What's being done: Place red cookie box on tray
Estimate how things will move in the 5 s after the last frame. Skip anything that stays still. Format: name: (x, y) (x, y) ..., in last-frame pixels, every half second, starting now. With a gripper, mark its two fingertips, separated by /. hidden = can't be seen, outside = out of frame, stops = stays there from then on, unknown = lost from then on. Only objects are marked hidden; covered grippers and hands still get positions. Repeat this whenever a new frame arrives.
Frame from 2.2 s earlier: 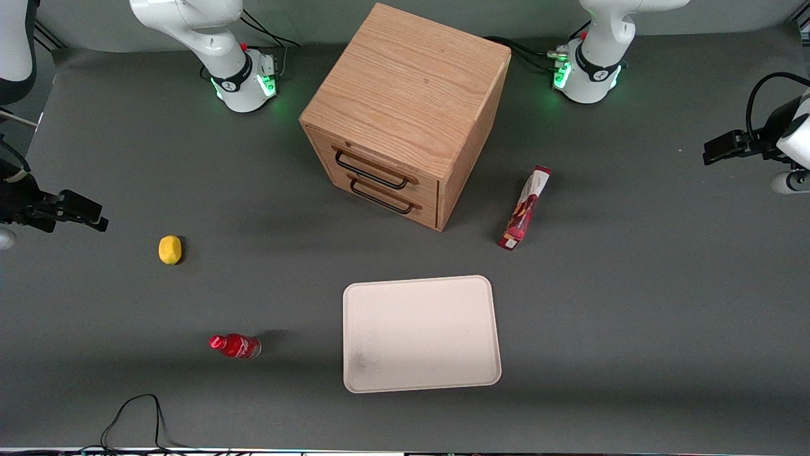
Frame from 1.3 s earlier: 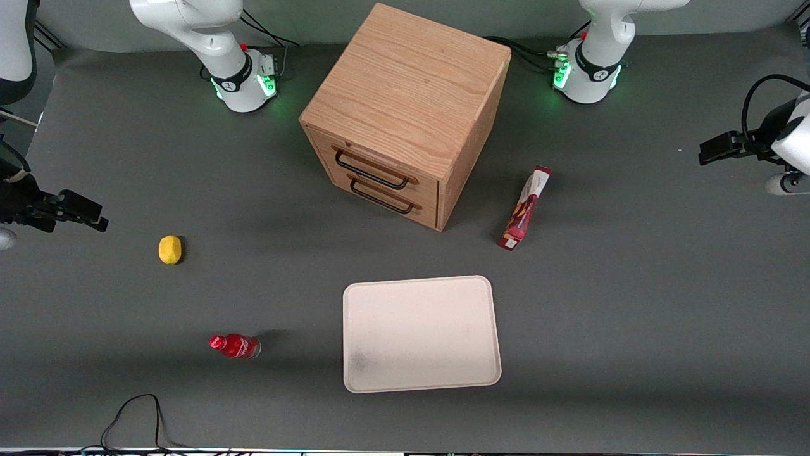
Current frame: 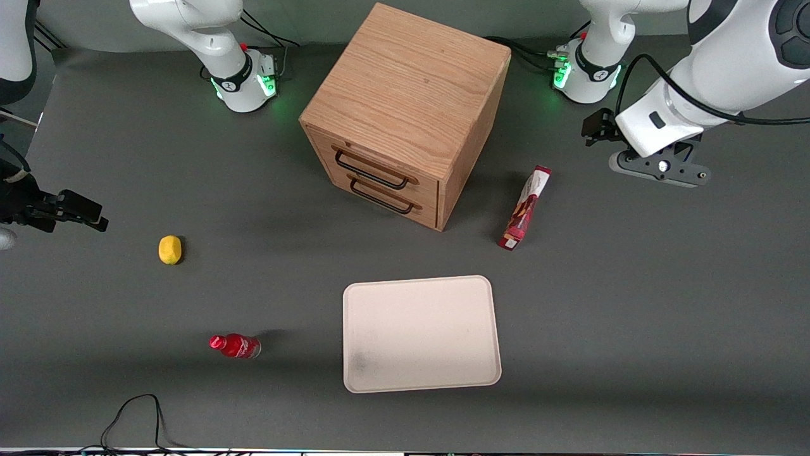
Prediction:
red cookie box: (525, 208) (525, 208) (525, 208) (525, 208) (524, 208) (523, 208) (523, 207) (527, 204) (575, 190) (644, 187) (632, 243)
gripper: (590, 141)/(639, 151) (558, 163)/(603, 175) (540, 189)/(577, 201) (519, 192)/(553, 204) (510, 199)/(541, 212) (511, 206)/(531, 214) (517, 209)/(520, 210) (523, 207)/(525, 208) (566, 194)/(568, 195) (649, 191)/(652, 192) (635, 251)/(638, 252)

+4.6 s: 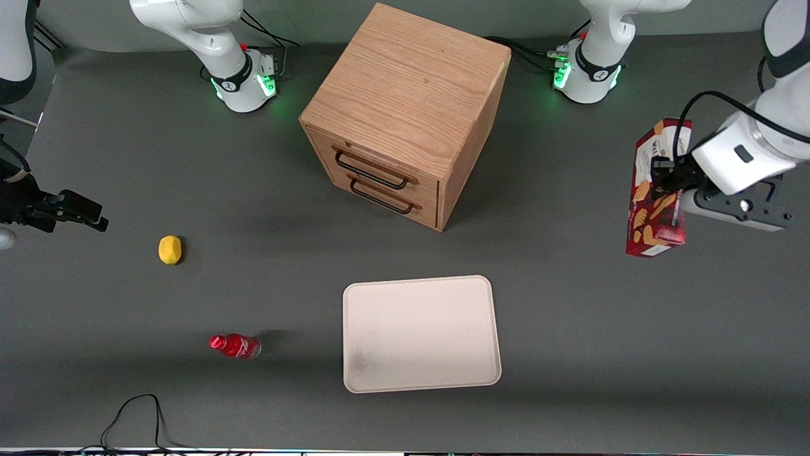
red cookie box: (658, 187) (626, 254) (577, 282) (529, 309) (493, 328) (486, 328) stops
gripper: (655, 195)/(658, 196) (618, 263)/(621, 264) (519, 308)/(522, 308) (497, 329)/(500, 329) (493, 332)/(495, 331) (484, 332)/(487, 332) (477, 334)/(492, 333) (468, 334)/(504, 331) (474, 328)/(510, 326) (518, 299)/(561, 305) (611, 242)/(659, 246)

